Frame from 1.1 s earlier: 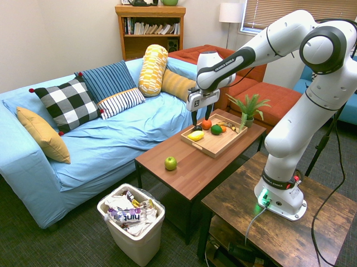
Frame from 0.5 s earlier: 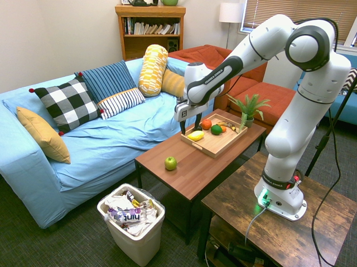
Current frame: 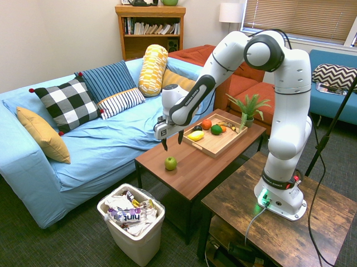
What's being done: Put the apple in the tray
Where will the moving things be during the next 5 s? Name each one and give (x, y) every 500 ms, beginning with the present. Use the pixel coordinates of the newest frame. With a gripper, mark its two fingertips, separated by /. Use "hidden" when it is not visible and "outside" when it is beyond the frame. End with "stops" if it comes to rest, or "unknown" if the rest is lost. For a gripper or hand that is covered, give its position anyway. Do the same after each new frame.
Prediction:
green apple: (171, 164) (171, 164) (171, 164) (171, 164) (172, 159) (175, 143) (199, 125) (209, 127) (214, 132) (215, 135) (214, 136)
robot gripper: (166, 151)/(180, 144) (164, 159)/(177, 152) (165, 165)/(178, 159) (165, 170)/(178, 163) (166, 165)/(178, 159) (169, 149)/(181, 143) (193, 129)/(205, 126) (202, 131)/(214, 129) (208, 136)/(220, 134) (209, 139)/(221, 137) (209, 140)/(221, 137)

